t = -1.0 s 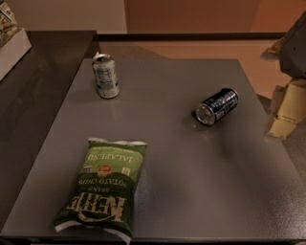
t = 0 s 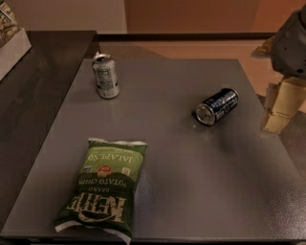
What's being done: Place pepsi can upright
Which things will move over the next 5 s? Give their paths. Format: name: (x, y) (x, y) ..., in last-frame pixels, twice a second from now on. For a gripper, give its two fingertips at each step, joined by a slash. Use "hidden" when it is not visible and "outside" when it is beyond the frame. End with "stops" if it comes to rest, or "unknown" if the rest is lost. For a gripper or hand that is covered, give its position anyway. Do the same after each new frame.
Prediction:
blue Pepsi can: (217, 107) (217, 107) (217, 107) (217, 107) (217, 107) (217, 107) (217, 107) (216, 105) (216, 100) (213, 92) (209, 88)
robot gripper: (252, 54)/(264, 133) (236, 54)/(260, 127) (220, 57)/(255, 124) (206, 63)/(249, 124) (195, 73)/(244, 125) (190, 85)/(238, 126) (196, 94)/(231, 123) (200, 99)/(226, 120) (201, 93)/(226, 114) (198, 85)/(221, 105) (194, 80)/(218, 100)

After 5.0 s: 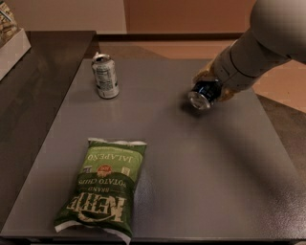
blue Pepsi can: (209, 88) (206, 82) (204, 79) (202, 77) (201, 74) (197, 77) (196, 79) (196, 82) (196, 85) (198, 86) (200, 87)
robot gripper: (194, 80)/(218, 100) (190, 75)/(214, 95) (188, 72)/(212, 92) (186, 72)/(211, 88) (185, 73)/(210, 82) (181, 79)/(209, 77) (180, 83)/(209, 76) (180, 87)/(210, 78) (181, 91)/(211, 80) (183, 92)/(213, 81) (185, 92)/(216, 82)

